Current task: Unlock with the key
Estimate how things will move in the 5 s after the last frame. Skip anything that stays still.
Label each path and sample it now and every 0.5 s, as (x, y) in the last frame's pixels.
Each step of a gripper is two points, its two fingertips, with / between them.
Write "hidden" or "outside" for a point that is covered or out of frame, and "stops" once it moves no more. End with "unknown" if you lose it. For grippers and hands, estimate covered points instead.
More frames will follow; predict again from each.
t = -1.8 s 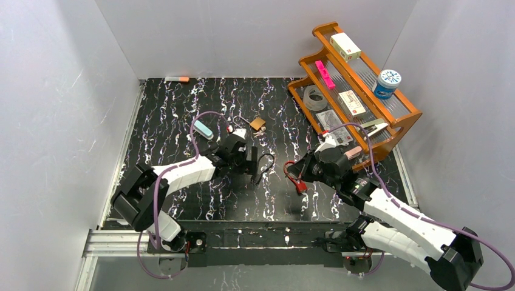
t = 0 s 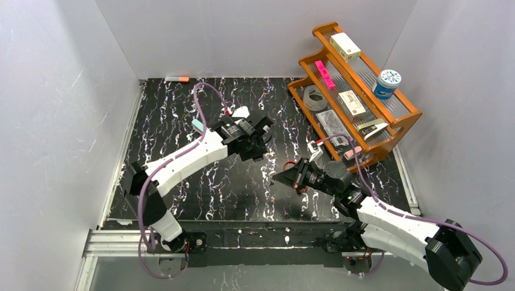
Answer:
black cable padlock: (262, 145) (254, 143) (250, 142) (250, 142) (250, 142) (248, 141) (249, 141) (244, 146) (241, 157) (239, 161) (233, 168)
small metal key: (272, 182) (266, 166) (262, 159) (261, 158) (260, 156) (257, 151) hidden (262, 166) (260, 166) hidden hidden
robot's left gripper: (254, 155)/(261, 152) (250, 148)/(255, 142) (250, 147)/(255, 141) (250, 148)/(255, 141) (251, 146)/(256, 140) (248, 145)/(252, 139) (255, 152)/(259, 146) (237, 146)/(241, 140) (220, 170)/(226, 166) (220, 178)/(226, 175) (220, 181)/(226, 179)
robot's right gripper: (274, 176)/(274, 176) (267, 160)/(267, 160) (263, 154)/(263, 154) (261, 152)/(261, 152) (262, 151)/(262, 151) (258, 147)/(258, 147) (255, 144)/(255, 144) (263, 155)/(267, 156) (260, 159)/(266, 159) (258, 160)/(264, 159) (259, 163)/(263, 162)

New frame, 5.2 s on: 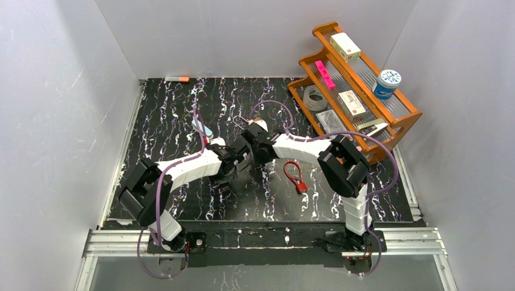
robot's left gripper: (218, 183)/(228, 179) (218, 178)/(232, 172) (245, 155)/(258, 148) (242, 159)/(254, 151) (233, 166)/(244, 158) (233, 170)/(244, 162) (238, 169)/(249, 161) (247, 169)/(256, 160) (241, 172)/(250, 163) stops
robot's right gripper: (260, 162)/(263, 162) (267, 162)/(270, 161) (266, 159)/(267, 159) (261, 164)/(266, 162) (258, 171)/(264, 169) (261, 173)/(264, 172) (263, 173)/(265, 172) (260, 169)/(262, 168) (263, 175)/(268, 173) (264, 180)/(267, 177) (265, 177)/(265, 177)

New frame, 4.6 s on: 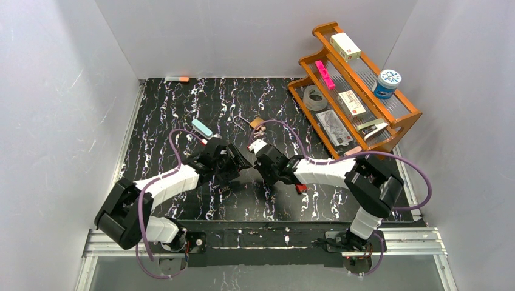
robot's left gripper: (241, 173)/(250, 165) (244, 174)/(253, 165) (252, 170)/(258, 163) (257, 169)/(258, 168) (260, 167)/(260, 167) (262, 158)/(262, 158) (262, 151)/(262, 151) (262, 149)/(262, 149) (262, 149)/(262, 149) (262, 150)/(262, 150) (258, 142)/(261, 145)
robot's right gripper: (265, 179)/(266, 178) (266, 176)/(266, 176) (262, 172)/(262, 172) (260, 172)/(260, 172) (256, 173)/(264, 167) (256, 161)/(263, 158) (261, 160)/(262, 155) stops

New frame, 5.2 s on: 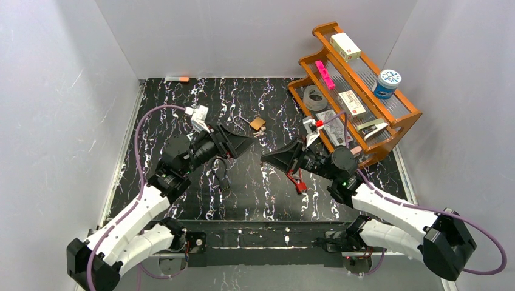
black cable padlock: (222, 176) (222, 176) (222, 176) (226, 170) (236, 154) (240, 153) (243, 154) (241, 155) stops
small metal key: (262, 162) (262, 172) (264, 180) (265, 182) (266, 187) (262, 188) (256, 190) (248, 183) (245, 179) stops
robot's left gripper: (244, 137)/(254, 137) (213, 169)/(233, 162) (214, 187)/(227, 183) (221, 187)/(227, 185) (238, 168)/(244, 164) stops
robot's right gripper: (262, 156)/(262, 156) (263, 168)/(263, 168) (264, 176)/(264, 176) (265, 177)/(265, 177) (266, 181)/(266, 181) (261, 183)/(261, 183) (255, 186)/(255, 186) (248, 181)/(248, 181) (246, 176)/(246, 176) stops

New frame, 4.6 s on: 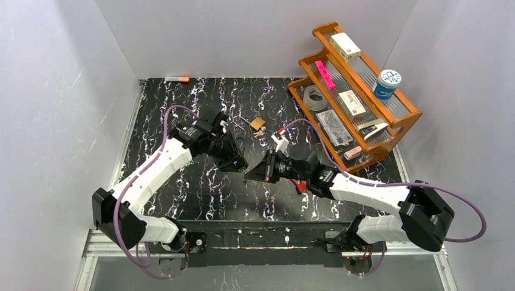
black cable padlock: (240, 155) (237, 153) (234, 150) (232, 148) (229, 145) (229, 144) (229, 144) (231, 143) (232, 143) (232, 144) (234, 147)
small metal key: (245, 178) (242, 176) (240, 174) (237, 172) (235, 170) (235, 169) (233, 168) (236, 166) (239, 166) stops
robot's left gripper: (241, 169)/(247, 165) (242, 168)/(247, 164) (237, 165)/(242, 160) (237, 163)/(242, 159) stops
robot's right gripper: (246, 175)/(246, 175) (246, 174)/(246, 174) (241, 171)/(241, 171) (240, 169)/(240, 169) (237, 166)/(237, 166) (237, 166)/(237, 166) (234, 164)/(234, 164) (238, 162)/(238, 162) stops

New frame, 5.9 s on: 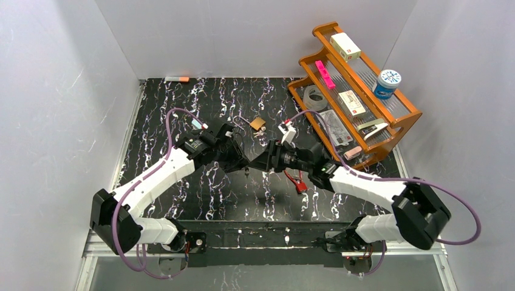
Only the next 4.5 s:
black cable padlock: (240, 154) (242, 153) (241, 150) (241, 147) (243, 140) (244, 138) (245, 138) (247, 138) (250, 140) (252, 141)
small metal key: (247, 170) (250, 170) hidden hidden hidden hidden hidden hidden hidden (266, 162)
robot's left gripper: (243, 166)/(249, 162) (248, 165)/(253, 160) (250, 161)/(254, 155) (246, 163)/(254, 152) (248, 161)/(260, 147) (257, 151)/(260, 143) (257, 148)/(257, 146) (258, 148)/(259, 146) (262, 149)/(263, 148) (264, 150)/(264, 149)
robot's right gripper: (249, 164)/(257, 164) (247, 163)/(255, 160) (244, 159)/(251, 159) (246, 158)/(249, 158) (254, 154)/(255, 155) (254, 156)/(254, 157) (255, 155)/(255, 156) (263, 163)/(263, 163) (267, 163)/(269, 163) (268, 161)/(269, 161)

